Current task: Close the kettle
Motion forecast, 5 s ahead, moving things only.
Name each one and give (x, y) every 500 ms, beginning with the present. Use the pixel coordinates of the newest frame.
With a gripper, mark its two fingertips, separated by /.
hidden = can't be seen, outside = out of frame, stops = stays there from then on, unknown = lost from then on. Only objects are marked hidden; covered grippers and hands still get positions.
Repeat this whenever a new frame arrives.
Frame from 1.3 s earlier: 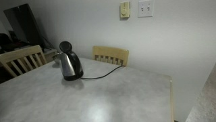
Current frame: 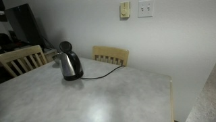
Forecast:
gripper: (5, 20)/(1, 17) (24, 24)/(20, 18) (26, 24)/(22, 18) (32, 30)/(28, 25) (47, 35)/(44, 31) (53, 39)/(50, 36) (53, 45)/(50, 42) (53, 46)/(50, 44) (63, 45)/(60, 42) (60, 49)/(58, 47) (62, 48)/(62, 48)

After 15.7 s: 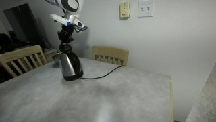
black kettle lid: (65, 48) (65, 48) (65, 48) (65, 48) (65, 48) (65, 48) (65, 48) (65, 48) (65, 51) (65, 52) (65, 53)
gripper: (62, 48)/(62, 47) (62, 48)/(62, 47) (62, 48)/(62, 47) (62, 48)/(62, 47) (62, 48)/(62, 47) (62, 48)/(62, 47) (65, 47)/(65, 47) (67, 48)/(67, 48) (66, 50)/(66, 50) (66, 51)/(66, 51) (65, 52)/(65, 52)

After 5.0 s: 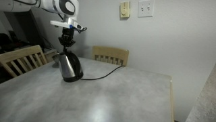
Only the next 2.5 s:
gripper: (65, 52)/(65, 52) (62, 54)/(62, 54) (63, 54)/(63, 54) (65, 46)/(64, 46) (67, 44)/(64, 44) (69, 42)/(61, 43)

